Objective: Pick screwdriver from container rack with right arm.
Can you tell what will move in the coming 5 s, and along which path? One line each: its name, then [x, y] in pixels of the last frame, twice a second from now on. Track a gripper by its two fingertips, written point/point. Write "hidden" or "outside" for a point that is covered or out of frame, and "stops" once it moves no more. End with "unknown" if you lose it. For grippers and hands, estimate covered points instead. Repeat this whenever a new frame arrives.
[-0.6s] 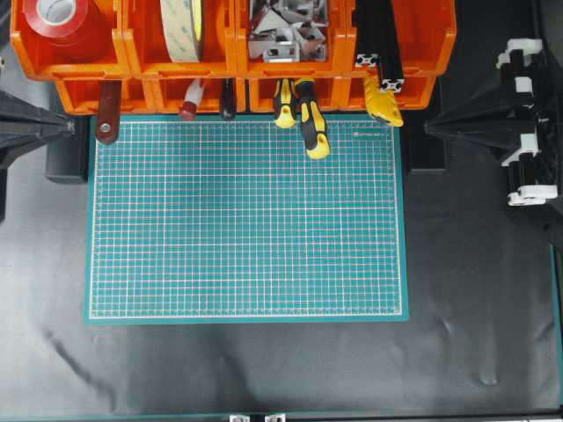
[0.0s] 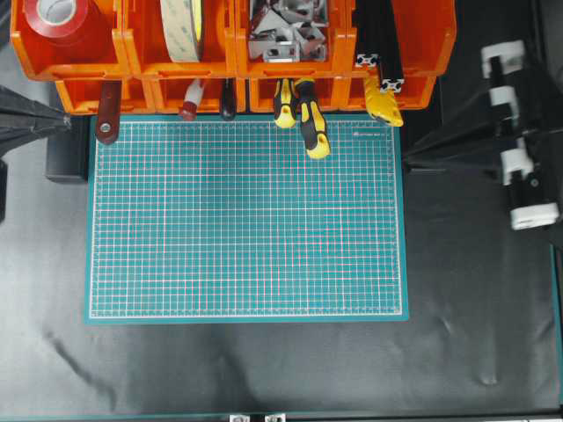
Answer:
large yellow-black screwdriver: [305, 91] [305, 91] [305, 91] [305, 91] [305, 91] [305, 91] [305, 91] [307, 87] [318, 103] [335, 132] [373, 167]
small yellow-black screwdriver: [285, 83] [285, 83] [285, 83] [285, 83] [285, 83] [285, 83] [285, 83] [286, 84] [286, 88] [287, 93] [288, 94]
robot's left gripper: [63, 110]/[63, 118] [67, 111]/[67, 119] [65, 109]/[65, 118] [72, 114]/[71, 122] [74, 121]/[73, 129] [74, 122]/[74, 130] [86, 133]/[85, 141] [87, 135]/[86, 143] [84, 134]/[83, 142] [87, 140]/[85, 148] [87, 140]/[86, 148]
robot's right gripper: [420, 157]/[417, 143] [349, 182]/[346, 169] [330, 176]/[328, 167] [345, 208]/[345, 199] [336, 213]/[329, 173] [314, 188]/[306, 146] [310, 180]/[304, 137] [305, 159]/[305, 135] [322, 164]/[324, 142] [354, 203]/[354, 185] [398, 244]/[400, 229]

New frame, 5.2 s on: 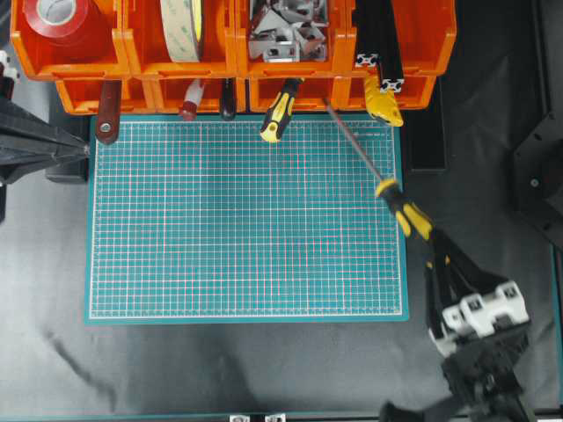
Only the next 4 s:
large yellow-black screwdriver: [390, 188] [341, 232] [292, 256] [249, 213] [251, 215] [258, 230] [274, 202] [283, 185] [283, 185]
robot's left gripper: [86, 140]/[85, 148] [73, 135]/[72, 143] [59, 132]/[57, 140] [55, 132]/[54, 140] [55, 132]/[54, 140] [55, 133]/[53, 140] [45, 130]/[44, 138] [47, 132]/[46, 139] [45, 120]/[43, 128]
robot's right gripper: [407, 267]/[411, 253] [388, 337]/[390, 325] [321, 315]/[314, 300] [284, 263]/[275, 243] [289, 276]/[280, 255] [299, 312]/[279, 268] [289, 299]/[290, 241] [326, 282]/[336, 212] [434, 222]/[432, 149]

